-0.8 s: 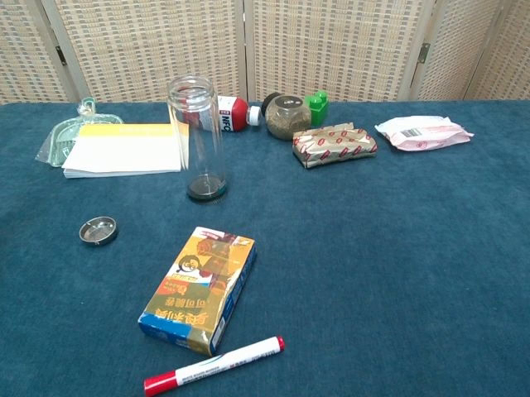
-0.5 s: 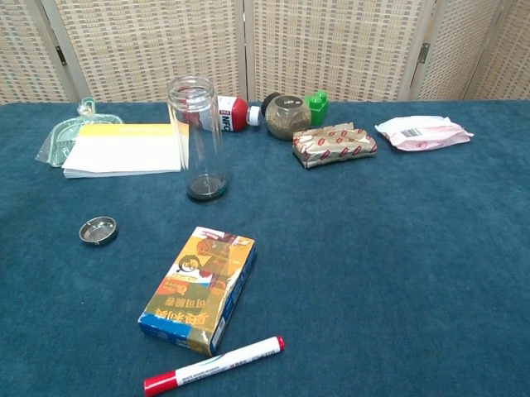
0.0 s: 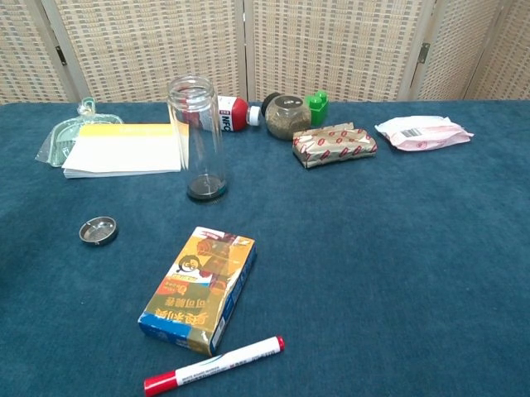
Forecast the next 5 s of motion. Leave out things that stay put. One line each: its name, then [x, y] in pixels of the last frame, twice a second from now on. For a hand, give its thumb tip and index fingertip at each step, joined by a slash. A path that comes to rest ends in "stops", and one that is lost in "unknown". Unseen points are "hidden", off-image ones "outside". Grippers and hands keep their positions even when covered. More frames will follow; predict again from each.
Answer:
round metal tea strainer: [99, 231] [99, 231] [99, 231] [99, 231] [99, 231] [101, 230] [101, 225] [99, 205] [82, 122] [127, 68] [163, 60]
left robot hand: outside [27, 178]/[67, 132] [61, 204]/[89, 174] [91, 230]/[110, 211] [96, 235]/[109, 219] [99, 231]/[102, 223] [99, 221]/[100, 215] [95, 196]/[95, 192] [79, 108]/[79, 103] [124, 53]/[123, 48] [162, 45]/[161, 40]

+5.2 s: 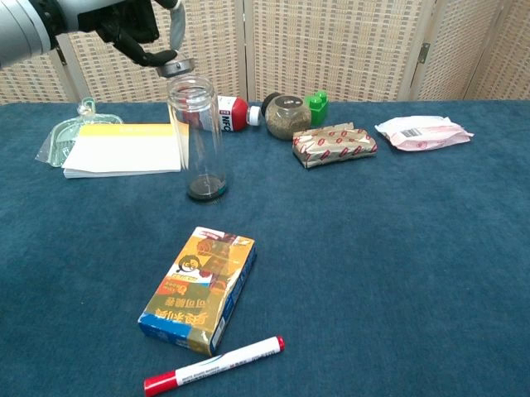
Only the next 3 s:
round metal tea strainer: [176, 68] [185, 77] [189, 85] [190, 89] stops
left robot hand: [176, 54]/[175, 49] [179, 71]/[179, 66] [184, 76]/[184, 72] [184, 77]/[188, 70] [182, 72]/[196, 61] [139, 78]/[159, 59] [49, 109]/[71, 73]

